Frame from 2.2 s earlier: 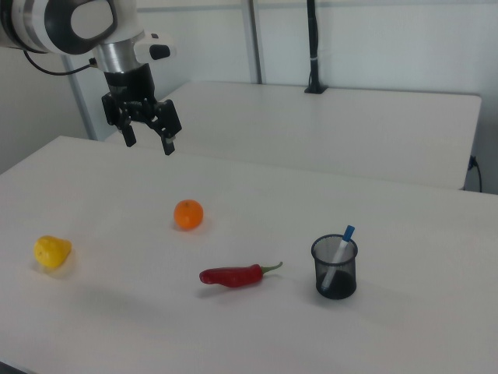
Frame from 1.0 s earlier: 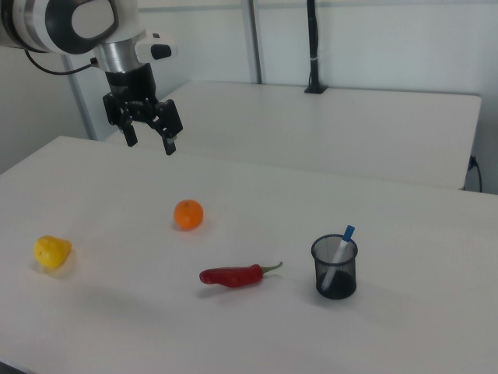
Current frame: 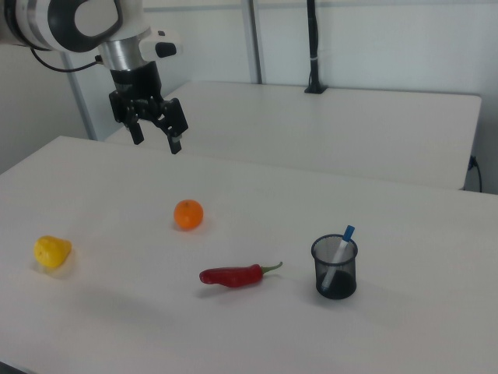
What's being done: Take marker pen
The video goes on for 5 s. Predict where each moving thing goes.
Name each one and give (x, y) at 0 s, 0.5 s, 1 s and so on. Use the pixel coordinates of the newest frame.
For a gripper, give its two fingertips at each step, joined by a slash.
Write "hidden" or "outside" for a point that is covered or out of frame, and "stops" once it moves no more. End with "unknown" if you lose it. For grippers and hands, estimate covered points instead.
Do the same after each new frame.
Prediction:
blue and white marker pen: (337, 259) (337, 259) (337, 259) (337, 259) (337, 259) (337, 259) (336, 259) (337, 259) (345, 257) (347, 225) (281, 200)
gripper: (176, 152)/(142, 144) (235, 141)/(201, 131) (302, 166)/(269, 155) (341, 202)/(308, 191) (358, 223)/(328, 212) (362, 229)/(338, 220) (362, 234)/(344, 228) (359, 238)/(348, 235) (362, 235)/(356, 233) (366, 196)/(360, 194) (329, 149)/(323, 147)

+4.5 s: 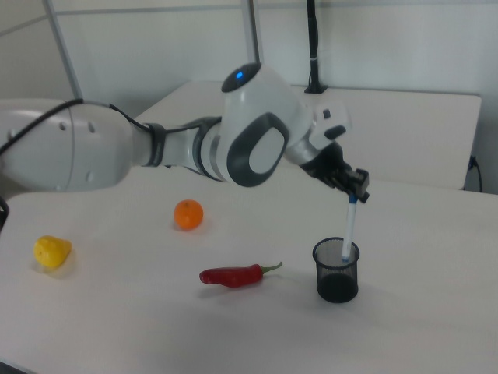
blue and white marker pen: (349, 226) (283, 201) (217, 177) (172, 184) (142, 213) (111, 242) (99, 252) (97, 253) (94, 256) stops
gripper: (366, 198)/(360, 196) (332, 150)/(326, 149) (244, 136)/(239, 134) (170, 162)/(164, 161) (125, 211)/(119, 209) (124, 233)/(118, 232) (115, 232)/(110, 230) (110, 236)/(105, 234) (121, 240)/(107, 236) (130, 235)/(101, 225) (150, 211)/(121, 201)

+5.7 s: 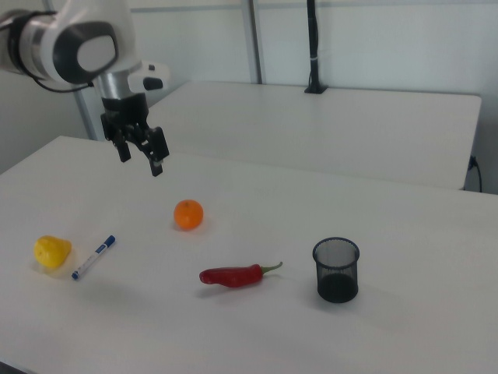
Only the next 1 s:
gripper: (158, 175)/(129, 162) (139, 150)/(109, 137) (153, 146)/(118, 136)

